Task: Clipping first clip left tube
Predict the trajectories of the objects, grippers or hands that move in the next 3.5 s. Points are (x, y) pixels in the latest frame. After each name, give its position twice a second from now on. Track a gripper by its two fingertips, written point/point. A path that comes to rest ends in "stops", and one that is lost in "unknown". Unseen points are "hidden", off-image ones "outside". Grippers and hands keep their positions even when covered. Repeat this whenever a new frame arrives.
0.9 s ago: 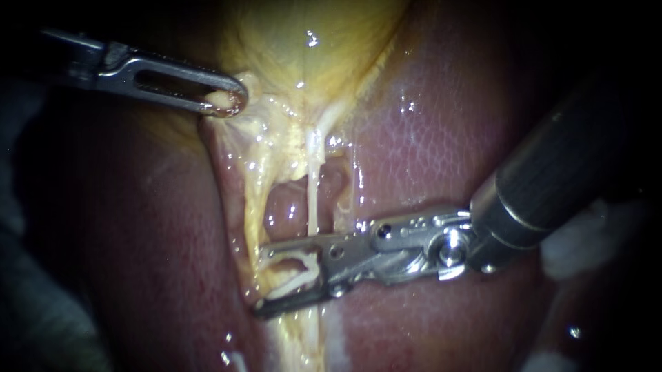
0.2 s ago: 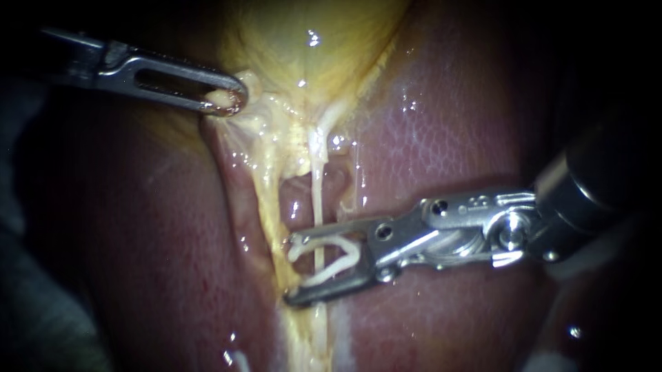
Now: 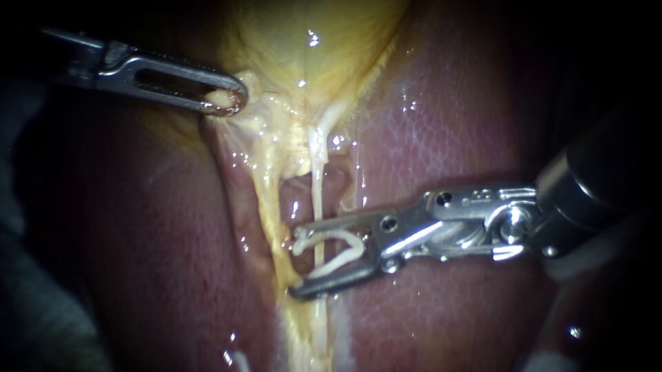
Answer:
white surgical clip: (328, 252) (331, 244) (326, 245) (301, 251) (276, 257) (269, 265) (266, 272) (263, 280)
right gripper: (294, 232)/(290, 292) (301, 225)/(296, 277) (296, 227)/(291, 277) (270, 234)/(266, 284) (244, 241)/(241, 292) (234, 254)/(233, 296) (229, 269)/(229, 298) (223, 283)/(224, 301)

